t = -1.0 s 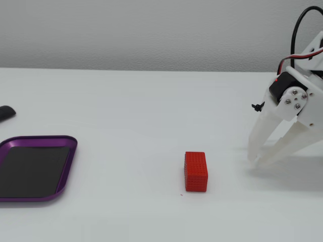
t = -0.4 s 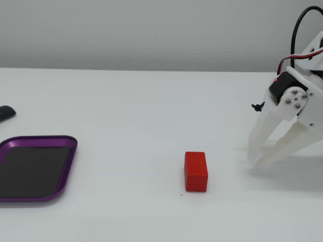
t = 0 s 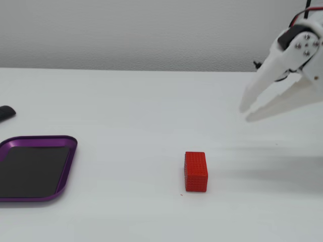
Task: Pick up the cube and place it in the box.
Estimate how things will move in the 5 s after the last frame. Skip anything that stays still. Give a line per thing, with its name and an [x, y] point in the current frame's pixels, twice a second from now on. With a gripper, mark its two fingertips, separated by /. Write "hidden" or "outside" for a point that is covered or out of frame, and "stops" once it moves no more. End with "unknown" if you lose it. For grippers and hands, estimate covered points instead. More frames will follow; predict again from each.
red block: [196, 171] [196, 171] [196, 171] [196, 171] [200, 172] [208, 144] [195, 70] [168, 92] [93, 124] [43, 130] [50, 137]
white robot gripper: [242, 111]/[247, 119] [211, 139]/[243, 144] [194, 152]/[238, 157] [180, 160]/[234, 168] [176, 169]/[230, 176] [189, 143]/[220, 147] [173, 65]/[205, 83] [148, 81]/[177, 104] [79, 115]/[105, 135] [32, 122]/[54, 141] [48, 119]/[77, 135]

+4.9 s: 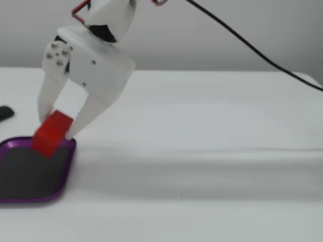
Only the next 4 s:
red block: [52, 134] [43, 149] [40, 155] stops
white robot gripper: [43, 123]/[67, 138] [71, 107]/[114, 124] [123, 58]/[176, 87] [177, 65]/[222, 101] [207, 102]/[239, 133] [227, 127]/[248, 147] [246, 152]/[257, 162] [254, 161]/[261, 167] [254, 161]/[260, 167]

